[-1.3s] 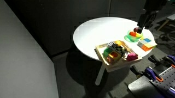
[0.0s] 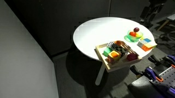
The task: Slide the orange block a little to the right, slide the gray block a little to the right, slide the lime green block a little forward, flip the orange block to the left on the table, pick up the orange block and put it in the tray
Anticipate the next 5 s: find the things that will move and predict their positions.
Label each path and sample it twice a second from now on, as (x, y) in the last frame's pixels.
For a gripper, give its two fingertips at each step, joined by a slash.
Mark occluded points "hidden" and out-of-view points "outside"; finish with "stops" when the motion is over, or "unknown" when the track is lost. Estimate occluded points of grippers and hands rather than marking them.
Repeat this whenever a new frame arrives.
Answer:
gripper: (151, 21)/(142, 25) (154, 17)/(143, 20) (155, 17)/(143, 20) (155, 18)/(144, 21) (156, 23)/(146, 26) (153, 28)/(144, 31) (147, 32)/(140, 35) (147, 37)/(140, 40) (148, 41)/(141, 44) (147, 42)/(140, 45) (144, 43)/(138, 47)

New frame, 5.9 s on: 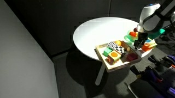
gripper: (142, 45)/(136, 49) (143, 46)/(137, 50) (144, 46)/(137, 50) (144, 45)/(137, 49) (144, 45)/(138, 49) (144, 45)/(137, 49) (144, 46)/(137, 50) (145, 47)/(138, 50) (146, 46)/(138, 50) (147, 46)/(139, 49) (147, 45)/(140, 49)

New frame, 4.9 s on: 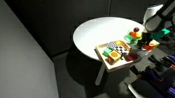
gripper: (147, 45)/(140, 49) (147, 45)/(139, 48) (146, 45)/(137, 46) (145, 44)/(135, 45) (144, 45)/(134, 45) (144, 45)/(134, 45) (144, 46)/(134, 45) (143, 45)/(133, 44) (142, 45)/(132, 43) (142, 45)/(132, 43) (141, 45)/(132, 42)

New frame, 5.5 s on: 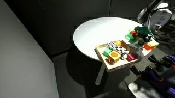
gripper: (142, 45)/(133, 41) (142, 44)/(134, 40) (142, 43)/(134, 39) (143, 43)/(135, 39) (141, 44)/(132, 40) (141, 45)/(132, 42) (143, 45)/(133, 43) (147, 45)/(136, 45) (153, 45)/(142, 45) (157, 44)/(146, 45) (164, 44)/(152, 44)

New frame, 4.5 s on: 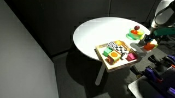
lime green block: (154, 44) (154, 44) (154, 44) (154, 44) (154, 44) (154, 44) (154, 44) (153, 44) (152, 43) (152, 43) (151, 42)
gripper: (157, 44)/(146, 45) (164, 44)/(152, 44) (172, 44)/(159, 44) (173, 45)/(161, 45) (173, 45)/(161, 45) (173, 45)/(160, 45) (171, 44)/(159, 45) (171, 45)/(159, 46) (168, 44)/(157, 45) (166, 44)/(155, 45) (164, 43)/(153, 44)

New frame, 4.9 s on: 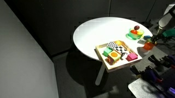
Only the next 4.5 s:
orange block: (149, 46) (148, 46) (148, 46) (148, 46) (148, 46) (145, 47) (144, 48) stops
gripper: (164, 43)/(153, 44) (163, 43)/(152, 44) (163, 43)/(152, 44) (163, 42)/(152, 43) (162, 42)/(152, 43) (160, 42)/(150, 44) (157, 43)/(149, 45) (155, 43)/(147, 46) (154, 44)/(146, 46) (152, 44)/(144, 47)

